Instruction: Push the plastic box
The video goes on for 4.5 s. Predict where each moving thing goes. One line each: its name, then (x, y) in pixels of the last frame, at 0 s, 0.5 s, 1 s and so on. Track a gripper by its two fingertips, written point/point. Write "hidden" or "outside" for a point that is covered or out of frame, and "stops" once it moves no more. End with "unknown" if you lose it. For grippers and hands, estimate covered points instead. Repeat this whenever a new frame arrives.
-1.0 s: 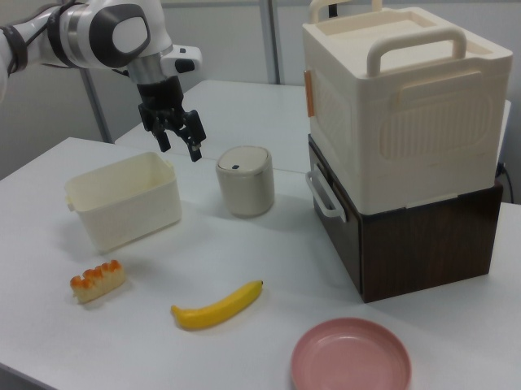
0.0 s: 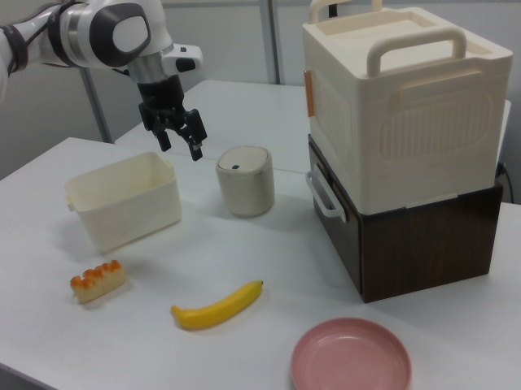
robot gripper: (166, 149)/(196, 158) (150, 150)/(184, 156) (134, 151)/(172, 154) (126, 161)/(165, 160) (124, 180)/(162, 172) (122, 198)/(160, 185) (118, 210)/(154, 194) (114, 207)/(151, 191) (131, 186)/(171, 177) (152, 167)/(195, 164)

